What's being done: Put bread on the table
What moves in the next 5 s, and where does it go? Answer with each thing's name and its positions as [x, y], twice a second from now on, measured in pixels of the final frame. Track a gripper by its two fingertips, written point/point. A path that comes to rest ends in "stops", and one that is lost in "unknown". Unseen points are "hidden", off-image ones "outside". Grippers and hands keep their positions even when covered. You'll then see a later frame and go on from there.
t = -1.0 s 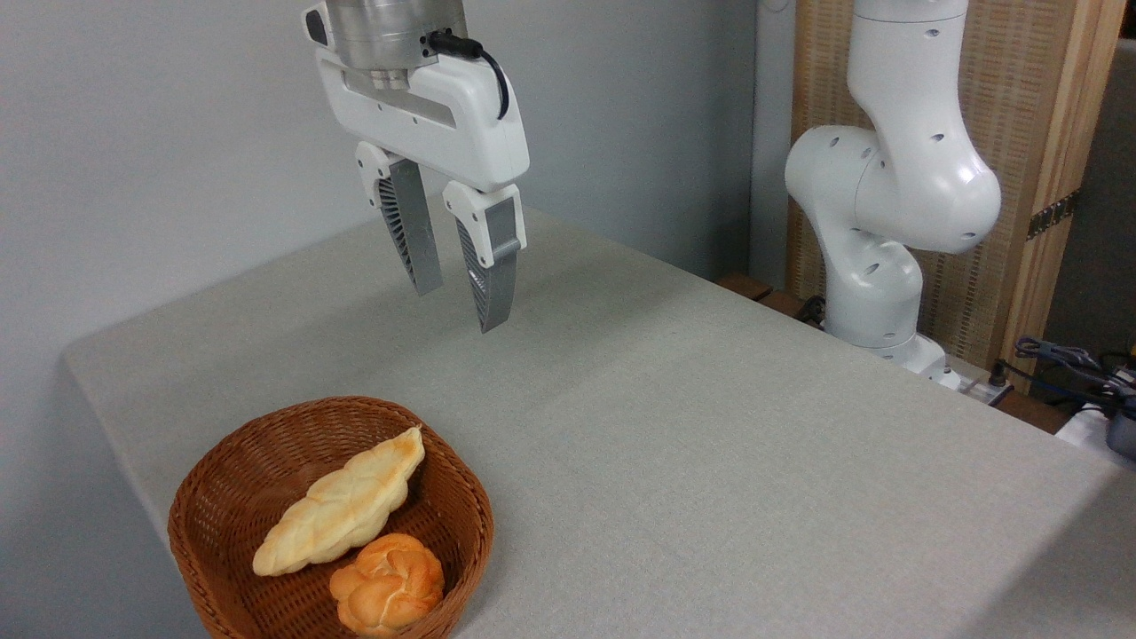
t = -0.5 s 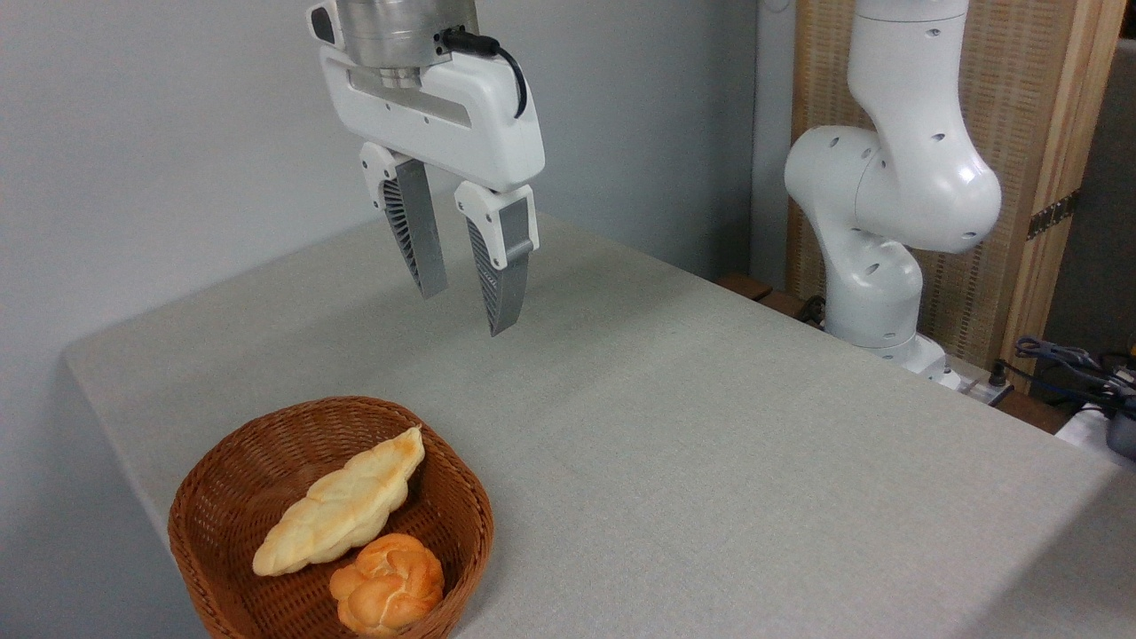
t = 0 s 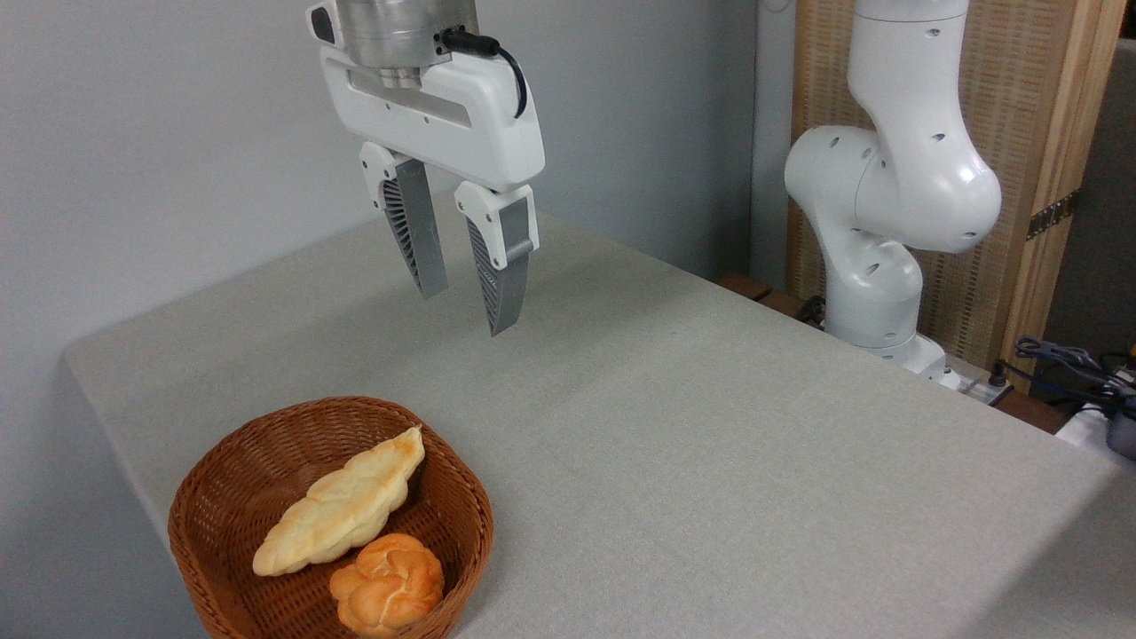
robot gripper: [433, 296]/[502, 334] [433, 296]/[502, 334] [433, 296]/[502, 334] [429, 296]/[498, 335] [409, 302]/[477, 342] [346, 334]/[412, 381] [294, 391]/[351, 446] [316, 442]/[366, 494] [332, 472]/[376, 520] [332, 480]/[375, 527] [339, 490]/[370, 520]

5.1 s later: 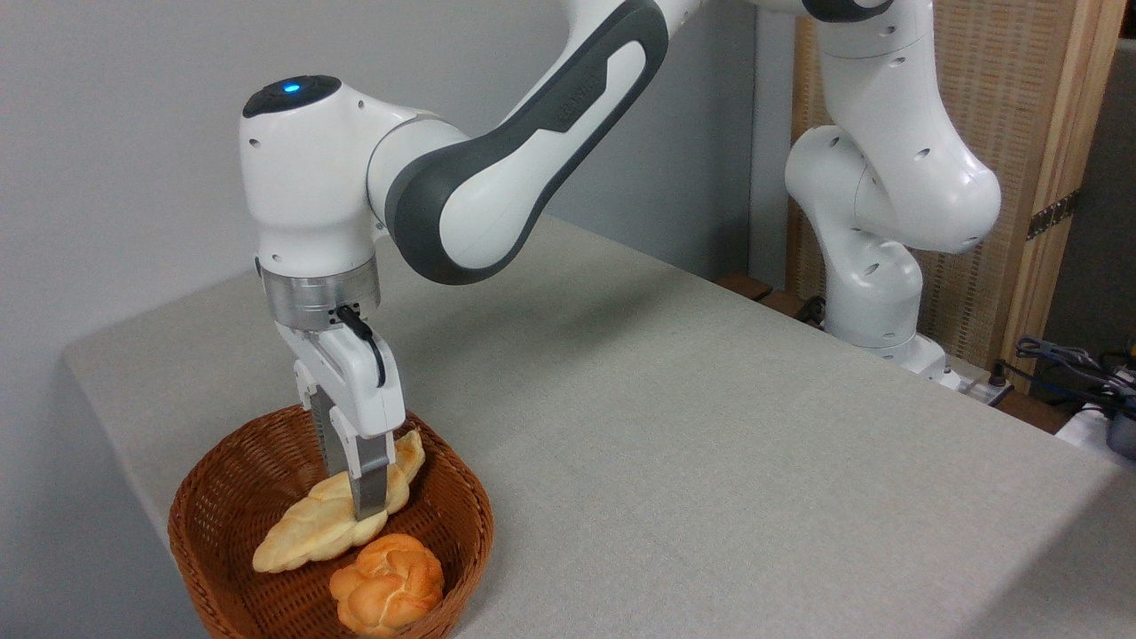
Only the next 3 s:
long pale braided bread: [339, 506] [325, 498] [324, 452] [450, 371] [515, 380] [534, 400] [534, 398]
robot gripper: [341, 492]/[369, 518] [322, 479]/[347, 502] [322, 431]/[347, 450] [441, 351]/[468, 370] [488, 345]/[523, 371] [479, 333]/[525, 370] [472, 321]/[520, 357]

